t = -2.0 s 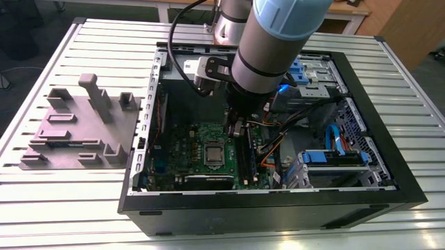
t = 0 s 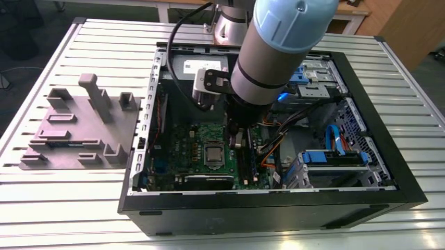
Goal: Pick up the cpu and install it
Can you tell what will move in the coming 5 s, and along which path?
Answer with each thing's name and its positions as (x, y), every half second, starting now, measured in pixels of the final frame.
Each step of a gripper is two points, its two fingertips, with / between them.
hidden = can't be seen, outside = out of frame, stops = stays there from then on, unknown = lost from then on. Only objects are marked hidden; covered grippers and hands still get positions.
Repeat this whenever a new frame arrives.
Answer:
thin metal CPU socket lever: (227, 144) (228, 146) (228, 148) (228, 149) (228, 149) (228, 150) (228, 151) stops
gripper: (230, 140)/(230, 140) (230, 143)/(230, 143) (230, 146)/(230, 146) (230, 148)/(230, 148) (230, 150)/(230, 150) (231, 151)/(231, 151) (231, 152)/(231, 152) (231, 155)/(231, 155) (231, 156)/(231, 156) stops

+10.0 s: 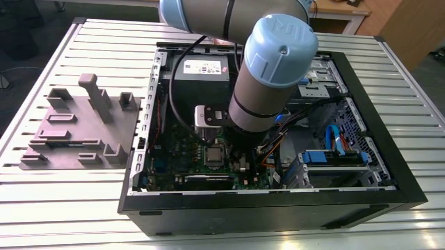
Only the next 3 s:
gripper: (234, 163)/(234, 164) (234, 163)/(234, 163) (234, 161)/(234, 161) (235, 156)/(235, 156) (235, 153)/(235, 153) stops

